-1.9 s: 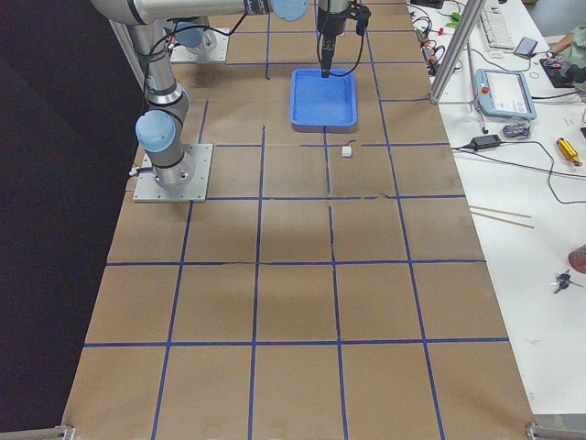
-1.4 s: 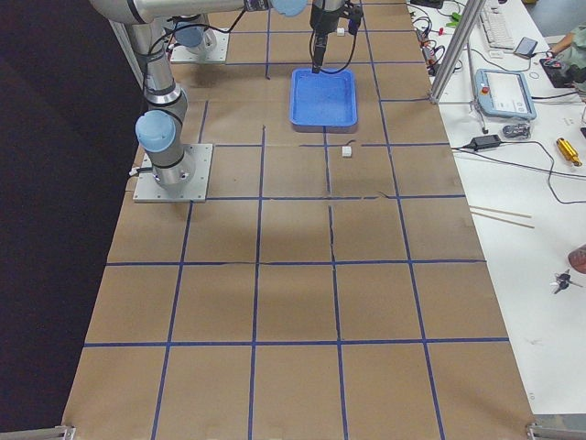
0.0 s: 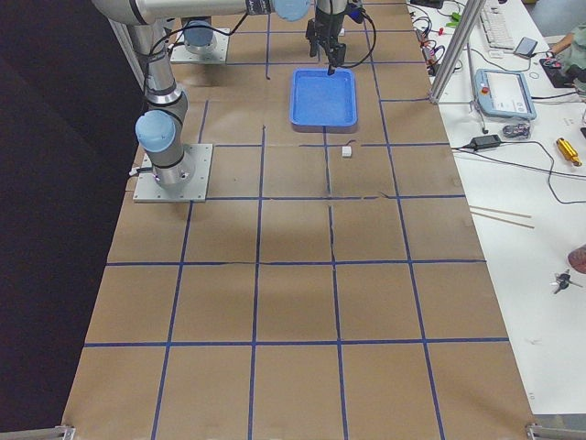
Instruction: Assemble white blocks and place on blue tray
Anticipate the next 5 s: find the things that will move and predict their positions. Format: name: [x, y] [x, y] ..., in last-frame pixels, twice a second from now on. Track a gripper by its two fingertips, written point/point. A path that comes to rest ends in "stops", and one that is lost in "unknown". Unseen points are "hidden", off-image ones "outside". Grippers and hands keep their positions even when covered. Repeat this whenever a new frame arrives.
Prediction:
small white block: [341, 31] hidden hidden hidden hidden hidden [341, 31] [341, 28] [342, 26] [336, 45] [329, 65]
robot's left gripper: outside [344, 1]/[326, 3] [345, 16]/[327, 17] [345, 27]/[327, 28] [345, 31]/[328, 32] [345, 32]/[330, 32] [345, 33]/[331, 33] [342, 34]/[335, 34] [344, 30]/[337, 30] [347, 42]/[339, 42] [335, 69]/[327, 68]
robot's right gripper: [314, 58]/[331, 75] [320, 70]/[347, 78] [336, 91]/[365, 92] [347, 111]/[372, 110] [348, 129]/[372, 126] [341, 138]/[365, 138] [338, 147]/[361, 148] [332, 152]/[354, 153] [333, 153]/[355, 153] [338, 153]/[351, 153] [346, 153]/[355, 152]

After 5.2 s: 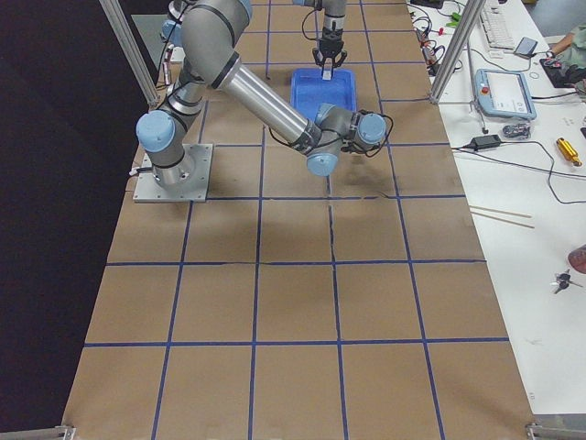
small white block: [346, 148] hidden hidden hidden hidden hidden [322, 108] stops
robot's left gripper: [330, 78]/[322, 77] [326, 92]/[318, 92] [323, 96]/[315, 96] [323, 95]/[313, 95] [329, 76]/[308, 76] [323, 44]/[302, 46] [319, 19]/[300, 24] [314, 6]/[301, 16] outside/[309, 7] outside/[310, 1] outside/[310, 1]
robot's right gripper: [351, 150]/[360, 150] [354, 133]/[364, 132] [349, 124]/[359, 124] [348, 123]/[358, 122] [334, 121]/[344, 121] [321, 113]/[330, 113] [317, 105]/[325, 105] stops

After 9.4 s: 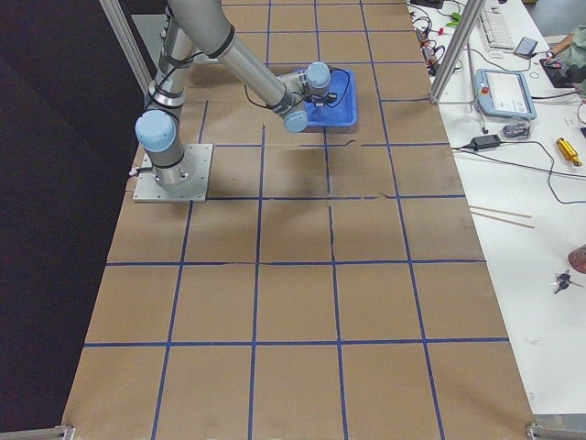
robot's right gripper: [315, 103]/[323, 104] [315, 103]/[323, 103] [314, 103]/[322, 103] [314, 103]/[322, 103] [312, 102]/[324, 103] [309, 101]/[329, 102] [312, 98]/[333, 100] [313, 97]/[334, 99] [314, 93]/[335, 96] [314, 95]/[336, 100] [315, 97]/[333, 109]

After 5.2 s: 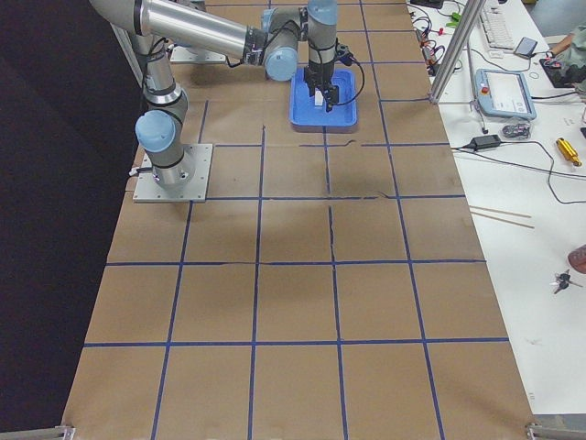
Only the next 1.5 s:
robot's right gripper: [313, 96]/[328, 110] [315, 74]/[321, 92] [329, 61]/[324, 80] [328, 61]/[321, 78]

